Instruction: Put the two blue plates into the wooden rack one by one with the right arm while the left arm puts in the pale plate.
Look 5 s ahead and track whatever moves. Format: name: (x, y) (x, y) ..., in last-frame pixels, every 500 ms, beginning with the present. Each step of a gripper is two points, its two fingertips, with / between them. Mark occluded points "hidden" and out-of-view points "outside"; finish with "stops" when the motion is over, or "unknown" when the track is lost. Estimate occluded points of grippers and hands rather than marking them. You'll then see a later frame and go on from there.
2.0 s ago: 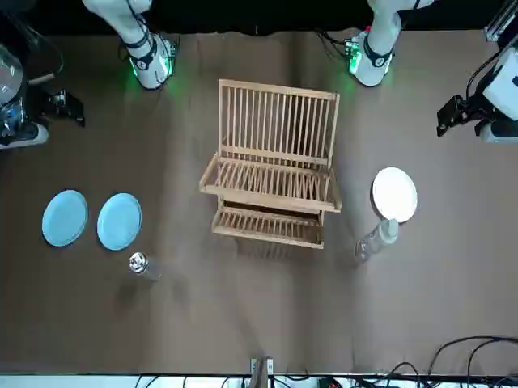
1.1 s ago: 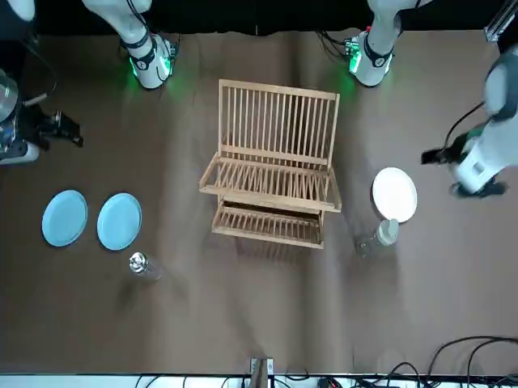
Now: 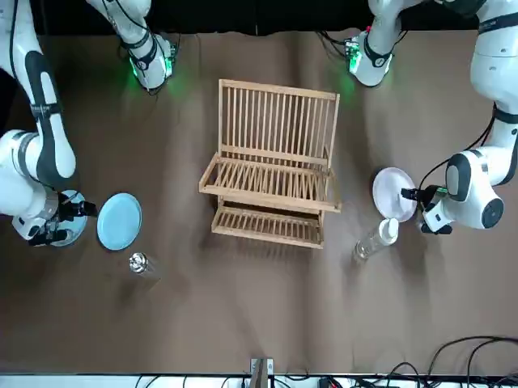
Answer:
pale plate: (395, 195) (389, 194) (388, 184) (389, 129) (351, 120) (313, 111) (308, 119) (305, 129) (303, 137) stops
blue plate: (119, 221) (119, 221) (119, 221) (122, 215) (125, 183) (127, 152) (160, 136) (195, 121) (226, 109) (231, 118) (236, 127)
left gripper: (97, 215)/(95, 208) (106, 218)/(105, 211) (107, 216)/(107, 213) (104, 213)/(105, 211) (104, 184)/(105, 181) (104, 155)/(104, 151) (136, 135)/(137, 131) (171, 116)/(172, 112) (203, 101)/(203, 96) (210, 104)/(206, 97) (218, 107)/(210, 99)
right gripper: (402, 196)/(401, 190) (406, 194)/(406, 190) (409, 184)/(408, 181) (413, 129)/(413, 125) (376, 118)/(375, 114) (338, 107)/(338, 103) (370, 126)/(370, 121) (408, 148)/(408, 141) (441, 166)/(441, 158) (443, 159)/(442, 151) (446, 153)/(444, 144)

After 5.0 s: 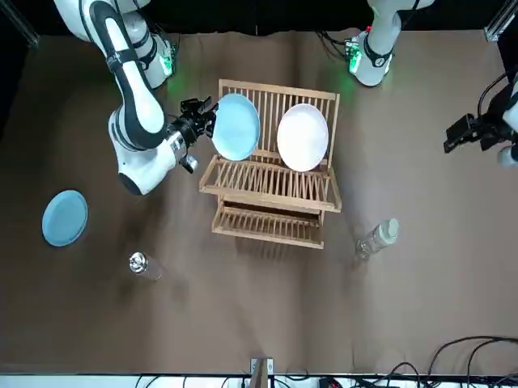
blue plate: (65, 217) (65, 217) (65, 217) (65, 217) (65, 217) (65, 217) (65, 218) (74, 215) (91, 185) (112, 129) (151, 93)
left gripper: (218, 107)/(210, 99) (204, 111)/(192, 100) (131, 158)/(118, 151) (75, 199)/(73, 193) (56, 206)/(57, 201) (54, 211)/(55, 206) (55, 216)/(56, 212) (59, 211)/(60, 208) (73, 183)/(74, 180) (90, 132)/(90, 127) (126, 95)/(126, 91)
right gripper: (446, 153)/(444, 144) (444, 144)/(443, 135) (441, 140)/(440, 131) stops

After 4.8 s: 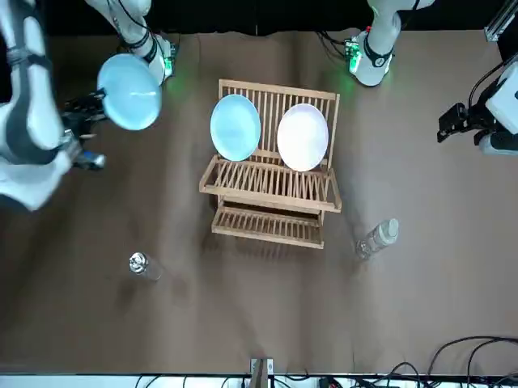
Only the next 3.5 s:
blue plate: (129, 91) (182, 95) (225, 101) (233, 112) (233, 124) (235, 132) stops
left gripper: (104, 96)/(104, 91) (158, 94)/(158, 89) (202, 94)/(202, 90) (213, 99)/(213, 95) (216, 100)/(214, 94) (207, 106)/(202, 99) (174, 128)/(170, 121) (140, 150)/(137, 144)

